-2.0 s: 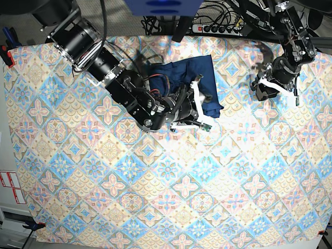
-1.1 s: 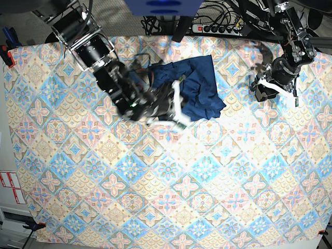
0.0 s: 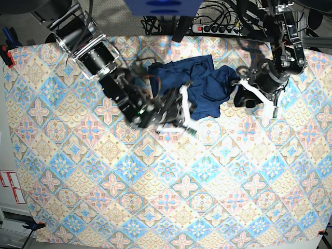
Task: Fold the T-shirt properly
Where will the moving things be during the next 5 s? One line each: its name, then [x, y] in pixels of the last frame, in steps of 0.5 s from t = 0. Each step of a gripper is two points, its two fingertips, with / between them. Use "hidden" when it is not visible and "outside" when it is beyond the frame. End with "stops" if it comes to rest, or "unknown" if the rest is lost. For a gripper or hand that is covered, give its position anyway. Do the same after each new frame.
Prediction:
robot's left gripper: [245, 102]/[236, 101] [267, 105]/[258, 106] [264, 96]/[255, 97] [242, 103]/[234, 104] [261, 110]/[253, 110] [248, 106]/[239, 103] [242, 100]/[234, 97] [242, 99]/[238, 98] [242, 98]/[238, 97] [229, 102]/[225, 100] [216, 121]/[216, 121]
robot's right gripper: [187, 104]/[184, 107] [198, 81]/[196, 85] [195, 112]/[191, 118] [189, 103]/[185, 108] [166, 112]/[161, 117] [141, 102]/[136, 104] [135, 107]/[129, 109] [136, 103]/[130, 106] [133, 99]/[127, 101] stops

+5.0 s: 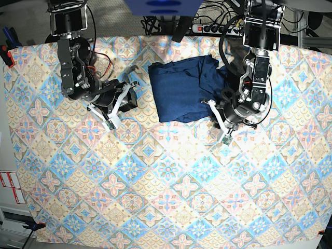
robot's left gripper: [216, 121]/[216, 121] [222, 125]/[222, 124] [229, 108]/[221, 104] [237, 92]/[228, 90] [230, 87]/[221, 85] [222, 89]/[213, 86] [229, 95]/[220, 92] [219, 103]/[218, 102] [217, 127]/[217, 127] [231, 109]/[221, 106] [230, 88]/[218, 84]
robot's right gripper: [134, 99]/[128, 101] [134, 99]/[128, 102] [134, 99]/[129, 102] [135, 103]/[129, 105] [135, 102]/[129, 105] [135, 101]/[129, 104] [135, 102]/[129, 105] [135, 104]/[129, 107] [135, 104]/[129, 107] [138, 102]/[132, 105] [145, 98]/[139, 102]

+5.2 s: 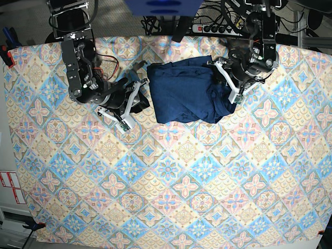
navy blue T-shirt: [188, 91] [187, 90] [186, 90] [185, 89] [186, 89] [186, 89] [180, 96] [174, 105] [171, 111] stops
robot's left gripper: [228, 83]/[216, 79] [200, 67]/[199, 66] [208, 51]/[207, 50] [210, 49]/[204, 45] [200, 60]/[195, 57] [183, 58]/[180, 56] [192, 62]/[189, 61] [196, 89]/[194, 87] [194, 123]/[191, 121] [260, 106]/[257, 106] [278, 91]/[275, 91]
robot's right gripper: [145, 98]/[139, 102] [145, 99]/[139, 103] [143, 103]/[138, 107] [154, 104]/[149, 108] [153, 112]/[148, 116] [165, 116]/[163, 118] [163, 109]/[162, 112] [132, 100]/[130, 103] [122, 100]/[120, 103] [186, 104]/[184, 107] [201, 100]/[199, 102]

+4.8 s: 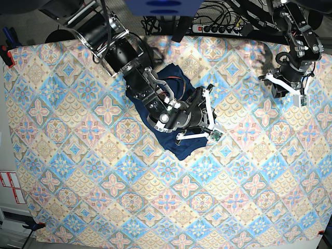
navy blue T-shirt: [172, 112] [172, 112] [137, 123] [110, 122] [109, 121] [108, 123] [100, 129] [94, 134] [90, 133] stops
robot's left gripper: [276, 93]/[273, 93] [276, 92]/[274, 93] [274, 92]/[271, 92] [270, 96]/[268, 97] [271, 98]/[268, 99] [270, 99]/[267, 99] [270, 99]/[267, 99] [270, 99]/[267, 100] [272, 93]/[270, 93] [280, 75]/[278, 75] [281, 38]/[280, 38]
robot's right gripper: [206, 110]/[204, 113] [197, 97]/[196, 99] [158, 124]/[156, 125] [141, 124]/[139, 125] [156, 105]/[154, 106] [155, 96]/[153, 97] [125, 104]/[123, 105] [119, 114]/[117, 115] [115, 101]/[112, 103] [80, 62]/[77, 63] [57, 26]/[55, 26]

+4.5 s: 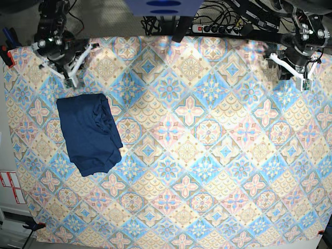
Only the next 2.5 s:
robot's left gripper: [280, 75]/[278, 75] [281, 38]/[280, 38] [263, 5]/[263, 5] outside outside [217, 7]/[217, 7]
robot's right gripper: [80, 62]/[77, 63] [57, 26]/[55, 26] outside outside outside outside

